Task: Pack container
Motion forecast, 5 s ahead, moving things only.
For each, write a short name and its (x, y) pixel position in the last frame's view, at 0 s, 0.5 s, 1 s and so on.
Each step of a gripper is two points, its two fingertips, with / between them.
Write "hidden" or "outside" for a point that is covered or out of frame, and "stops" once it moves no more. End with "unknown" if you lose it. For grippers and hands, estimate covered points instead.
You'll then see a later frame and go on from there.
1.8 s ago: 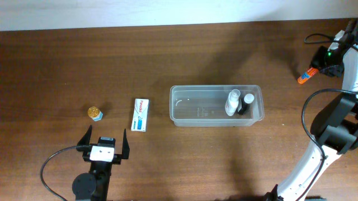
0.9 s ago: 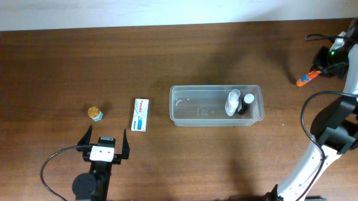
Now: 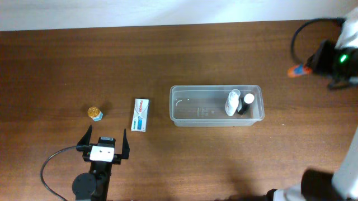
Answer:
orange tube with white cap: (302, 70) (261, 118) (255, 114) (253, 110) stops
robot's right gripper: (305, 66)/(311, 68) (263, 110)/(269, 110) (254, 104)/(261, 105) (252, 97)/(258, 97) (253, 99)/(260, 99) (252, 103)/(258, 103) (248, 107)/(255, 108) (247, 105)/(256, 107) (277, 77)/(307, 87) (328, 88)/(355, 110) (321, 94)/(346, 115)

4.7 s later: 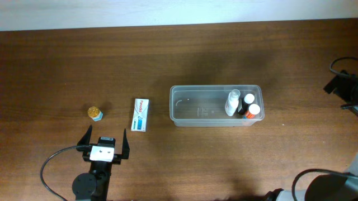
robot's left gripper: (92, 126)/(123, 129) (91, 126)/(122, 129) (84, 122)/(117, 123) (90, 117)/(125, 123) (104, 77)/(135, 94) (112, 77)/(138, 88) (119, 93)/(147, 97) (120, 111)/(146, 107) (123, 116)/(148, 115) (125, 120)/(150, 120) (130, 120)/(148, 120)
robot's right gripper: (328, 89)/(354, 111) (320, 95)/(344, 115) stops

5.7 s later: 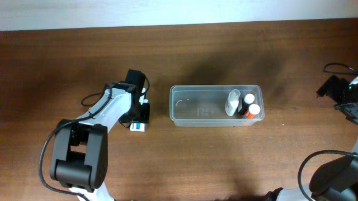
white Panadol box: (139, 115) (153, 92) (181, 93) (211, 117) stops
robot's left gripper: (133, 120)/(145, 120) (134, 103)/(146, 103) (174, 86)/(186, 93) (184, 88)/(195, 98) (143, 81)/(163, 87) (122, 90)/(147, 90) (90, 105)/(114, 96) (87, 122)/(108, 111) (81, 122)/(101, 111) (87, 126)/(106, 117) (88, 121)/(106, 113)

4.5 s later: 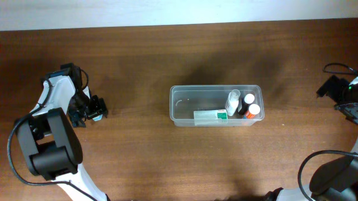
small jar with gold lid and blue label: (95, 114) (95, 114) (96, 113) (100, 109) (104, 105) (112, 95) hidden (185, 108) (185, 108) hidden (184, 101)
robot's left gripper: (87, 126)/(106, 117) (88, 121)/(106, 113) (89, 120)/(105, 112) (92, 120)/(102, 115) (96, 120)/(105, 116) (130, 80)/(142, 80) (173, 94)/(184, 97) (181, 102)/(192, 106) (183, 105)/(193, 109) stops

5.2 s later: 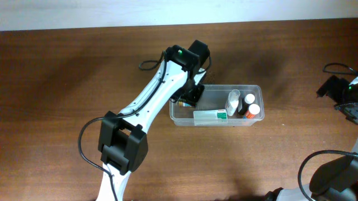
robot's left gripper: (184, 98)/(196, 102) (160, 67)/(179, 72) (100, 53)/(124, 50) (66, 59)/(97, 43) (66, 56)/(97, 40) stops
robot's right gripper: (319, 95)/(344, 115) (319, 95)/(344, 115) (319, 95)/(344, 115) (319, 95)/(344, 115) (319, 95)/(344, 115) (319, 95)/(344, 115) (319, 95)/(344, 115) (328, 92)/(357, 113) (309, 92)/(345, 106) (287, 115)/(319, 123) (275, 116)/(306, 122)

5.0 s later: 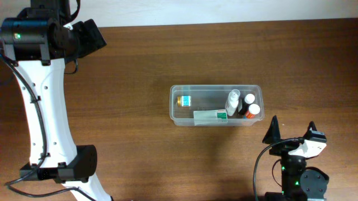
robot's left gripper: (66, 56)/(97, 40) (66, 56)/(97, 40) (66, 56)/(97, 40) (66, 56)/(97, 40) (66, 56)/(97, 40) (66, 56)/(97, 40) (66, 59)/(97, 43) (91, 45)/(122, 40) (101, 78)/(131, 84) (96, 112)/(127, 115) (93, 126)/(124, 128)
robot's right gripper: (275, 116)/(306, 122) (271, 116)/(302, 121) (267, 117)/(296, 121) (262, 119)/(292, 123) stops

